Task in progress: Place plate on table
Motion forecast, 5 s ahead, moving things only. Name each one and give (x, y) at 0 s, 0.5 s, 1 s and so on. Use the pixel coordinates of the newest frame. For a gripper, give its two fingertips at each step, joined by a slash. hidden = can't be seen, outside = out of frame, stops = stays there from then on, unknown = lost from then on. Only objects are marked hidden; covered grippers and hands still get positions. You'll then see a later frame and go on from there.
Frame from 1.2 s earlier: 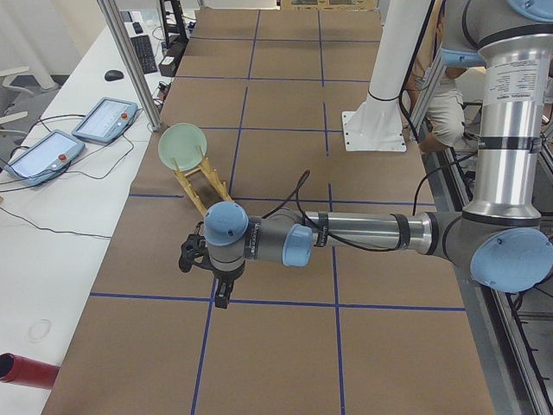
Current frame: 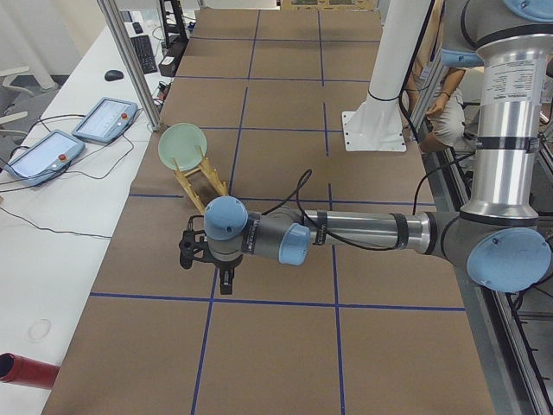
pale green plate: (182, 146) (182, 146) (182, 146) (182, 146) (182, 146) (187, 136) (196, 128) (223, 130) (251, 133) (273, 146) (282, 157)
robot's left gripper: (227, 287)/(229, 255) (206, 198)/(200, 173) (184, 147)/(173, 124) (178, 142)/(167, 120) (179, 138)/(169, 118) (174, 124)/(174, 123) (186, 98)/(186, 97) (202, 84)/(201, 83) (235, 107)/(235, 107) (263, 136)/(262, 136) (273, 145)/(272, 144)

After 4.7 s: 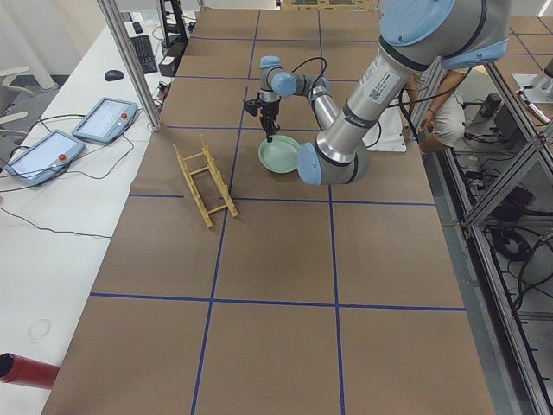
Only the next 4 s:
robot's left gripper: (269, 142)/(269, 142) (274, 144)/(270, 139) (246, 129)/(242, 116) (210, 167)/(215, 147) (215, 260)/(225, 233) (235, 293)/(240, 261) (242, 299)/(245, 266) (247, 301)/(248, 268) (248, 301)/(249, 268)

